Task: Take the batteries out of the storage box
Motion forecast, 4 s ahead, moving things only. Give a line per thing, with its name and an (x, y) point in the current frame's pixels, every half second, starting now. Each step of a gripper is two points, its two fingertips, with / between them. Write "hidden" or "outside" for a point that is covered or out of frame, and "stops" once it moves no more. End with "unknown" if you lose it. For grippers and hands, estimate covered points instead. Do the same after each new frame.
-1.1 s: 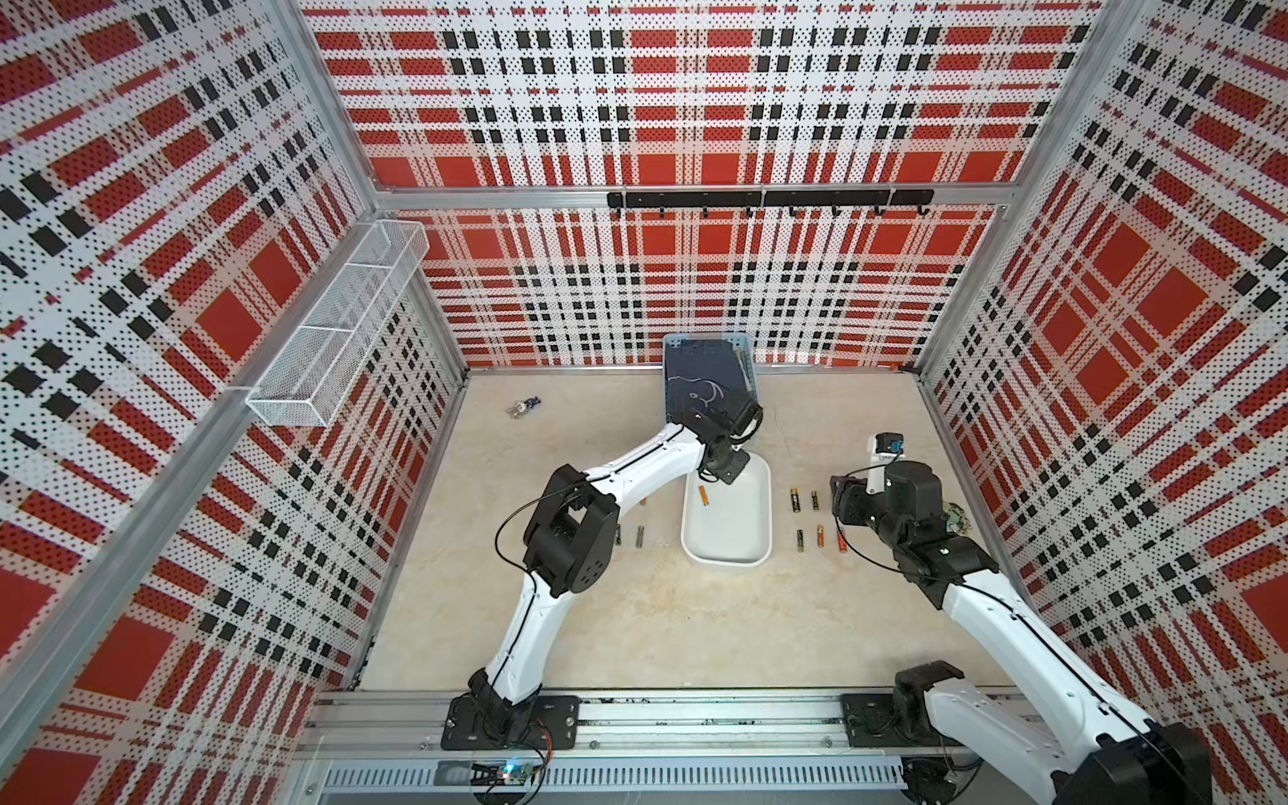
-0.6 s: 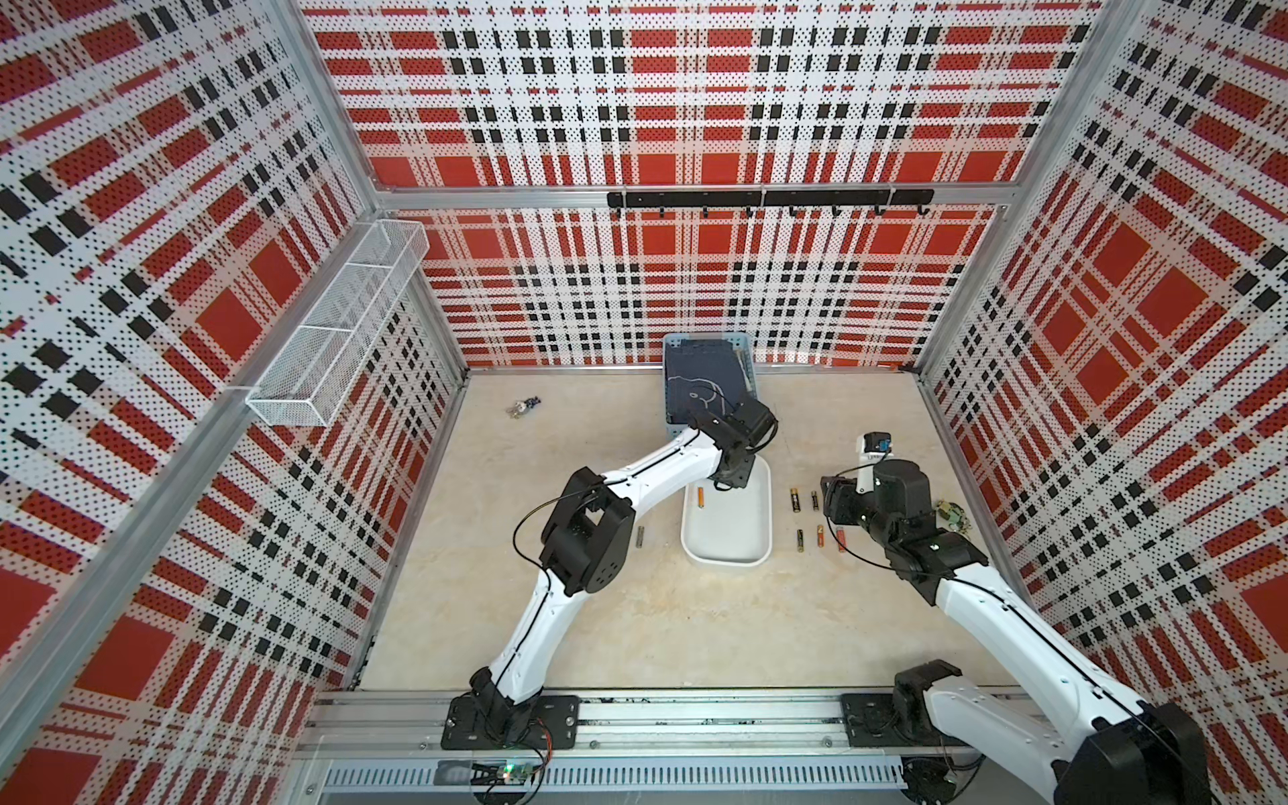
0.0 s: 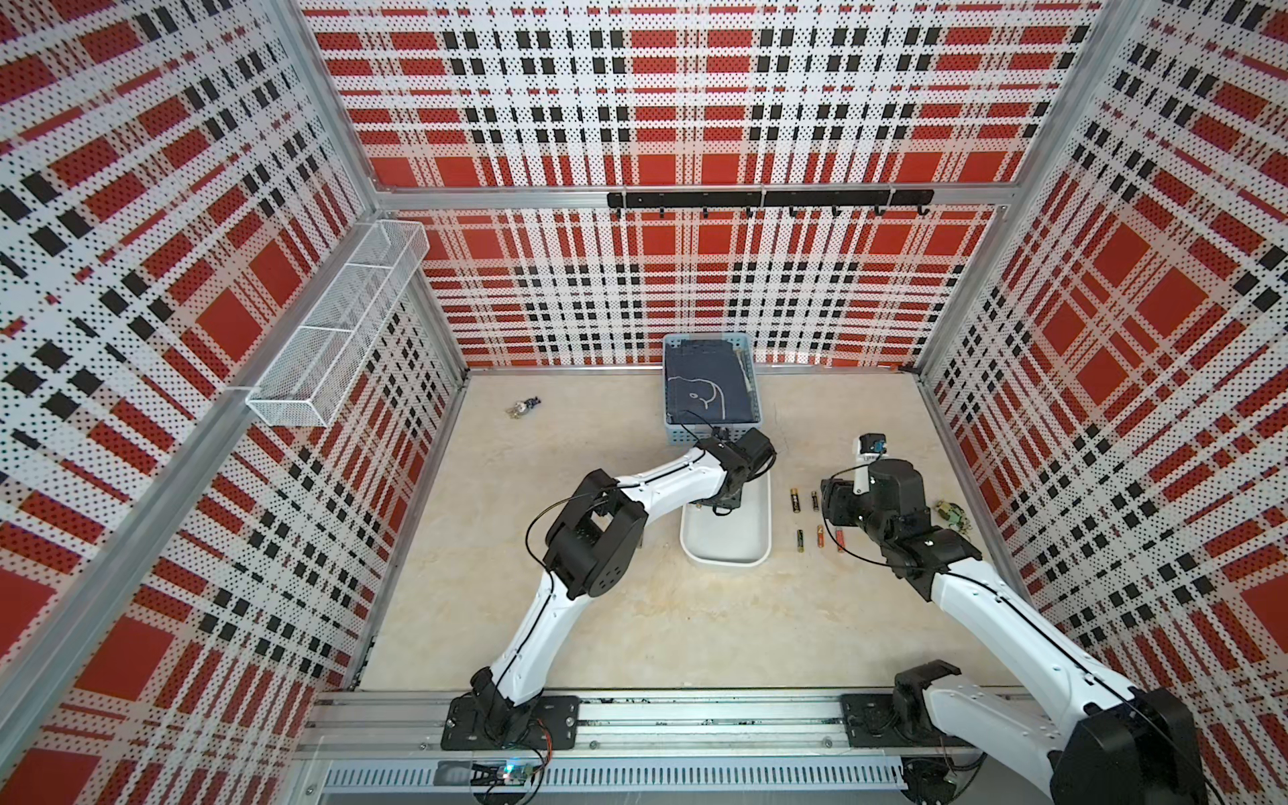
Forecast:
robot's left gripper: (696, 492)/(719, 495) (703, 493)/(716, 494) (707, 488)/(710, 488) (677, 446)/(681, 445) (580, 537)/(583, 536) (581, 528)/(593, 527) (574, 474)/(595, 470) (479, 524)/(530, 500) (478, 502)/(528, 485)
robot's right gripper: (822, 483)/(854, 484) (825, 482)/(857, 483) (828, 480)/(860, 482) (823, 472)/(855, 474) (794, 482)/(825, 480) (795, 480)/(827, 478) (814, 448)/(862, 451) (865, 473)/(913, 483) (841, 473)/(891, 475)

